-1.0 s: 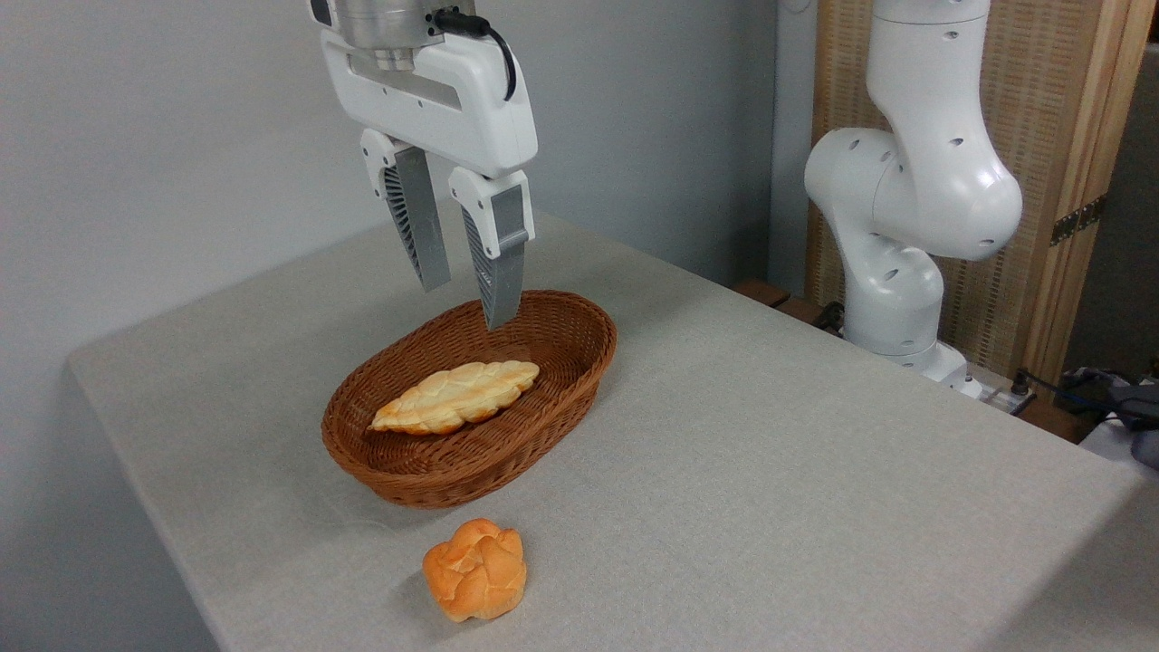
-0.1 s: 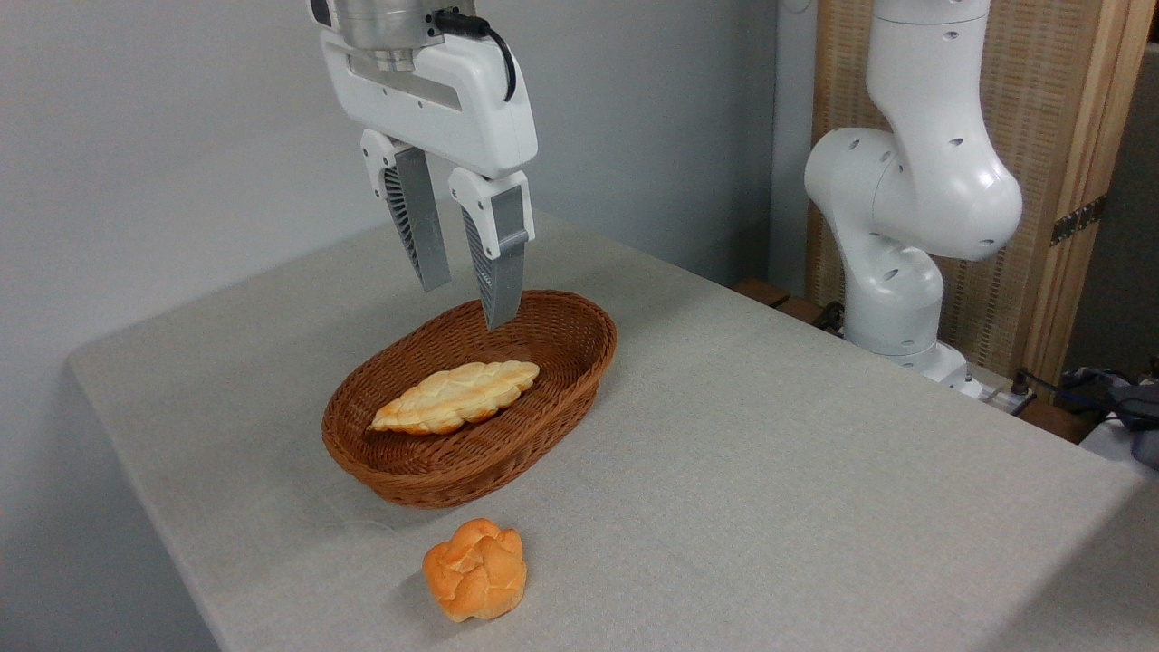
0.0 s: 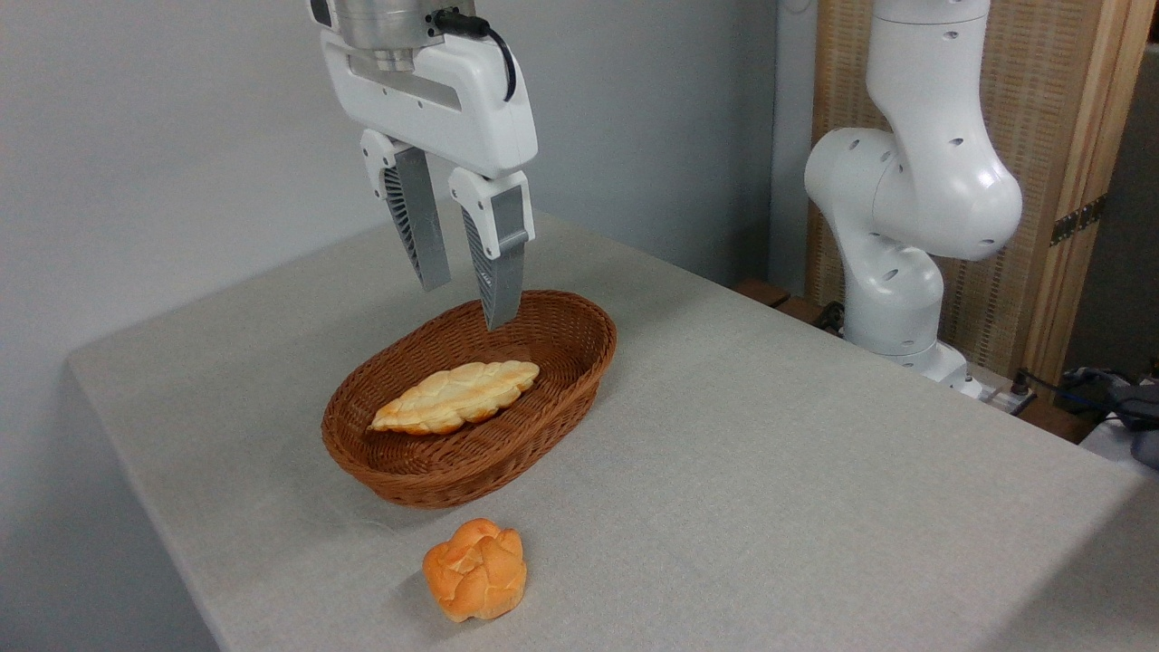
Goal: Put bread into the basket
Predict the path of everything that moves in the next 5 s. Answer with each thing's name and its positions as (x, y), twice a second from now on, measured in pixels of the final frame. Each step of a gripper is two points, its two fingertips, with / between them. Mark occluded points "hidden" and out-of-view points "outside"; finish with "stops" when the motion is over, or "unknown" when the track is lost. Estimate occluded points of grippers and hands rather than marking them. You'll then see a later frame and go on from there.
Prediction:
round orange bread roll: (474, 570) (474, 570) (474, 570) (474, 570) (474, 570) (474, 570) (474, 567) (474, 569) (473, 570) (449, 507) (445, 323)
white two-finger gripper: (436, 286)/(502, 324) (436, 286)/(502, 324) (435, 288)/(502, 324) (415, 337)/(482, 379) (425, 488)/(511, 527) (417, 551)/(511, 589) (435, 554)/(523, 590) (442, 552)/(522, 589) (448, 554)/(511, 584) (429, 484)/(489, 518) (438, 308)/(474, 335)

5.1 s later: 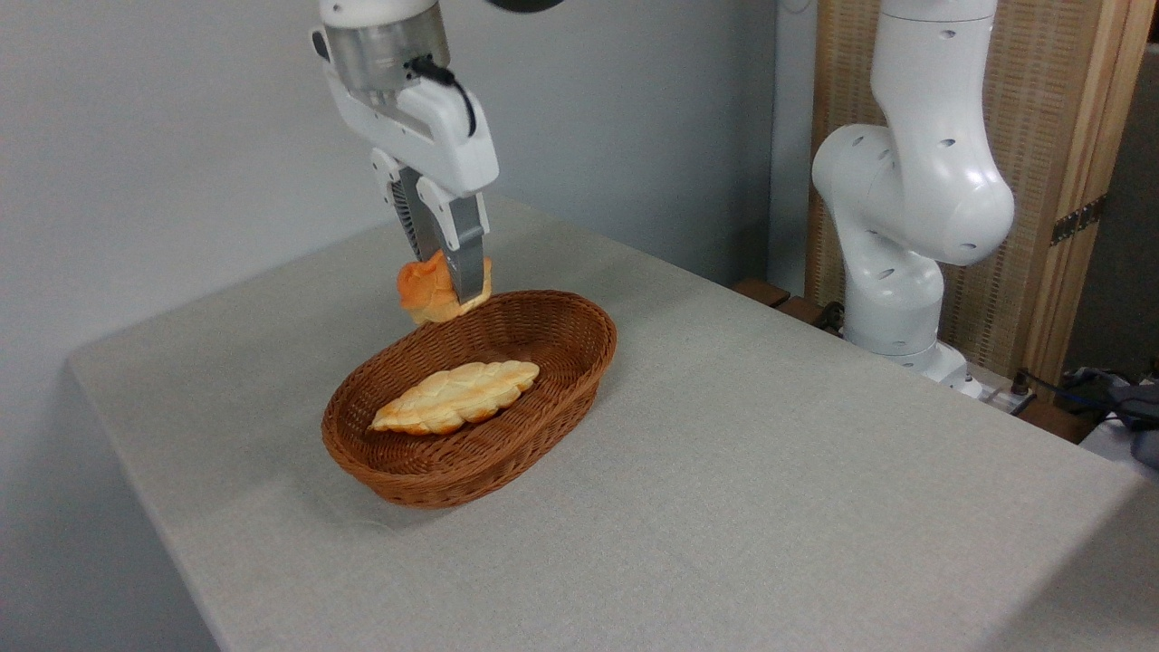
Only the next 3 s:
round orange bread roll: (444, 286) (455, 313) (463, 338) (471, 363) (474, 373) stops
white two-finger gripper: (440, 273)/(471, 299) (447, 299)/(480, 326) (443, 302)/(481, 331) (440, 305)/(483, 335) (422, 303)/(479, 336) (430, 306)/(494, 340) (436, 307)/(502, 341)

